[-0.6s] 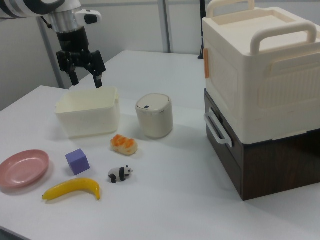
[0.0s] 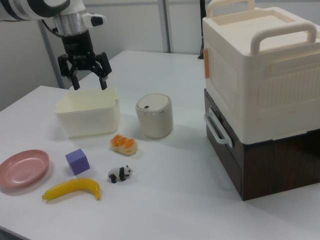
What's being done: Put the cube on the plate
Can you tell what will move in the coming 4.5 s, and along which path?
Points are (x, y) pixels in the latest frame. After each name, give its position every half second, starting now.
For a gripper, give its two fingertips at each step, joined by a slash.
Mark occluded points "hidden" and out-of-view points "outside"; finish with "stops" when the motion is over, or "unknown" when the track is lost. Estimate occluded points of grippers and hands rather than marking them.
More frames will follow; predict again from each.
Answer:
purple cube: (78, 161) (78, 161) (78, 161) (74, 161) (55, 159) (35, 157) (24, 157) (23, 162) (23, 166) (23, 166)
gripper: (104, 88)/(79, 89) (101, 97)/(73, 101) (90, 130)/(65, 139) (89, 149)/(66, 160) (84, 160)/(70, 167) (61, 150)/(47, 157) (25, 155)/(9, 164) (29, 138)/(5, 150) (65, 102)/(41, 112) (91, 90)/(66, 91)

